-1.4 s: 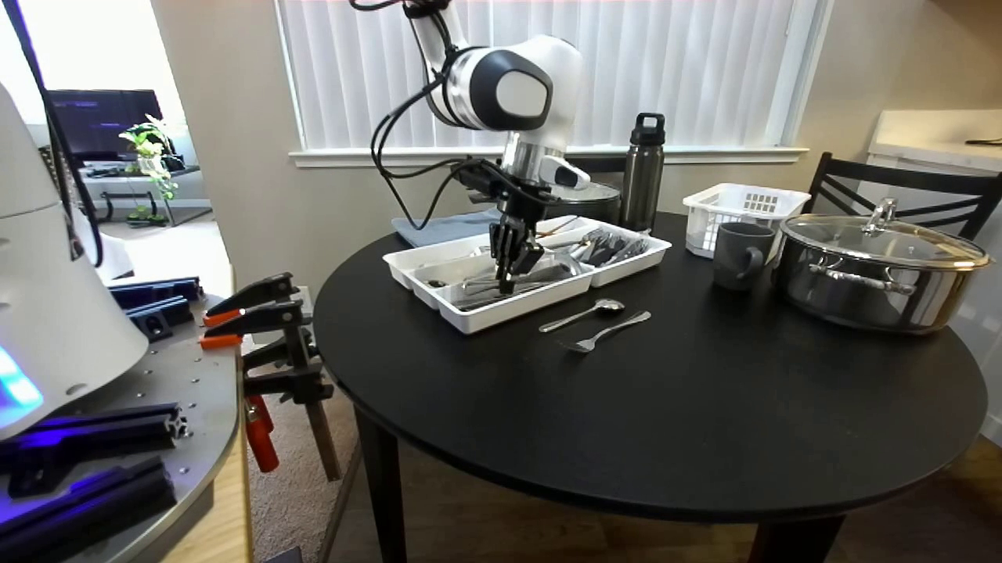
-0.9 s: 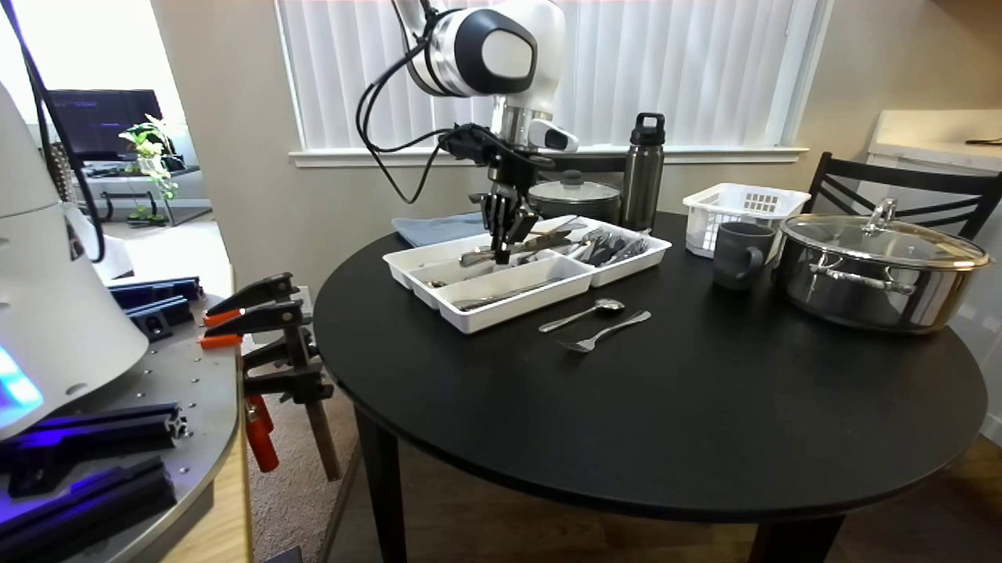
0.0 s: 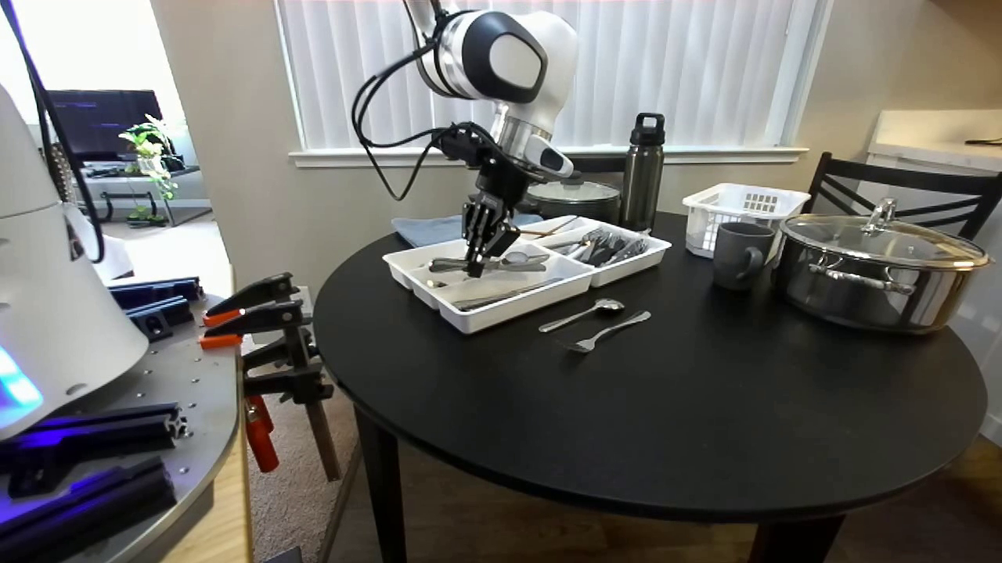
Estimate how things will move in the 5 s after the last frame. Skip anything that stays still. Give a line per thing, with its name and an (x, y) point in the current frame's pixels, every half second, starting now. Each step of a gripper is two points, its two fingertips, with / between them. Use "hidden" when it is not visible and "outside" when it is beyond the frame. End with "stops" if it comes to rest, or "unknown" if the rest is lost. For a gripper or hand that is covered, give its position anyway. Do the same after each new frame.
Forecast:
silver table knife: (487, 263) (486, 262) (496, 279) (505, 292) (508, 292) (512, 292) (517, 290) (522, 278) (527, 238) (540, 222) (567, 245)
silver table knife: (488, 267) (488, 267) (497, 283) (505, 295) stops
gripper: (473, 277)/(468, 273) (473, 277)/(467, 273) (484, 287)/(483, 286) (487, 297)/(485, 296) (498, 306)/(482, 297) (500, 311)/(485, 303) (502, 308)/(498, 306) (508, 295)/(505, 293) (510, 250)/(506, 250) (521, 227)/(518, 227) (545, 251)/(541, 252)

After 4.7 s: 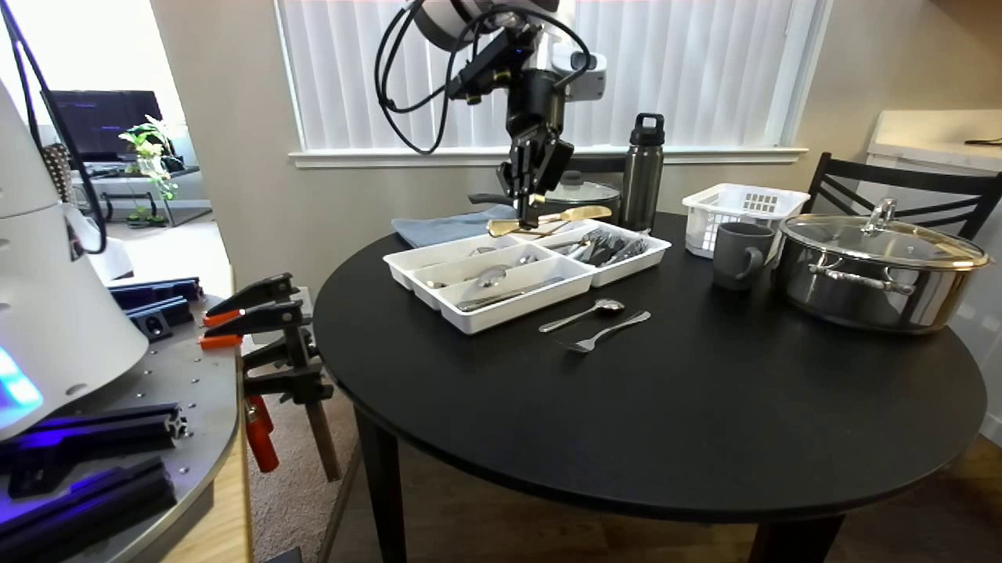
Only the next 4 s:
silver table knife: (549, 221) (583, 265) (640, 294) (664, 320) (660, 342) stops
silver fork: (607, 332) (607, 332) (607, 332) (607, 332) (607, 332) (605, 330) (591, 320) stops
gripper: (531, 227)/(527, 229) (559, 274)/(555, 275) (622, 305)/(617, 306) (652, 335)/(647, 336) (645, 356)/(640, 356) (650, 347)/(625, 346) (620, 299)/(583, 301) (580, 224)/(554, 240) (570, 211)/(549, 232)

